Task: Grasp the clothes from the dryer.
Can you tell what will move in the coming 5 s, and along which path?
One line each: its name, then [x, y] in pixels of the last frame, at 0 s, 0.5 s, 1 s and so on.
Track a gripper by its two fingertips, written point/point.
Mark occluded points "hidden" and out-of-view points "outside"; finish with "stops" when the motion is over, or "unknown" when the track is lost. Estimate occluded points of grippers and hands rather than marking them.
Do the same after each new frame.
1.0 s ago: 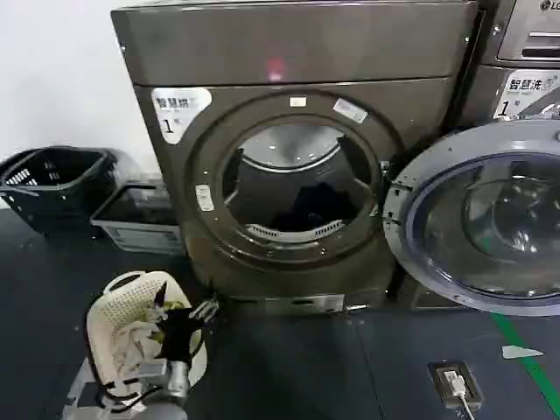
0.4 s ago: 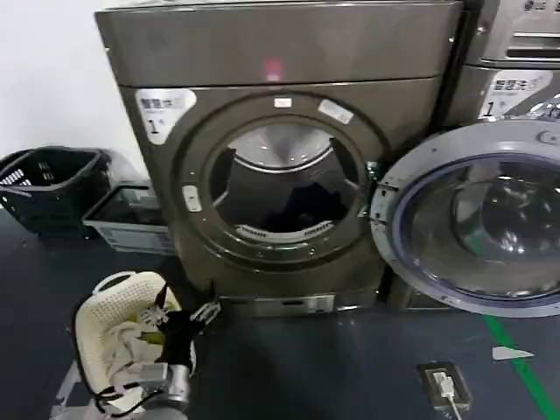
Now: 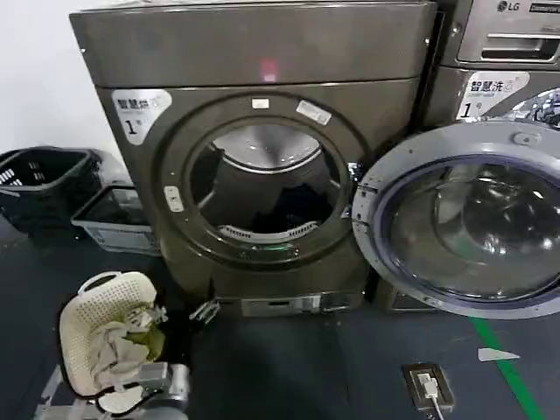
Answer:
dark navy garment: [295, 209] [278, 211] [263, 211] [256, 214] [256, 218] [254, 226] [253, 237] stops
robot's left gripper: [174, 283]/[210, 281] [175, 285]/[211, 282] [176, 287]/[212, 285] [176, 286]/[212, 284] [173, 279]/[209, 277] [173, 278]/[210, 276] [174, 278]/[210, 276] [175, 276]/[211, 274] [187, 257]/[220, 256] [213, 208]/[239, 215] [252, 219]/[263, 239]

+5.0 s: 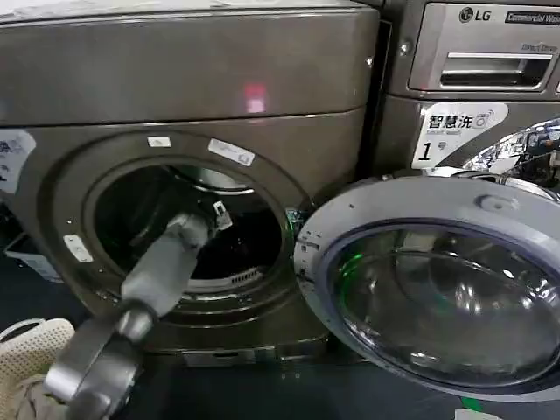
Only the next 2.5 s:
dark navy garment: [252, 241] [252, 241] [252, 241] [252, 238] [248, 231] [242, 227]
robot's left gripper: [251, 216]/[263, 236] [247, 239]/[250, 261] [248, 251]/[248, 255] [252, 248]/[252, 248] [258, 225]/[258, 225] [233, 189]/[233, 189]

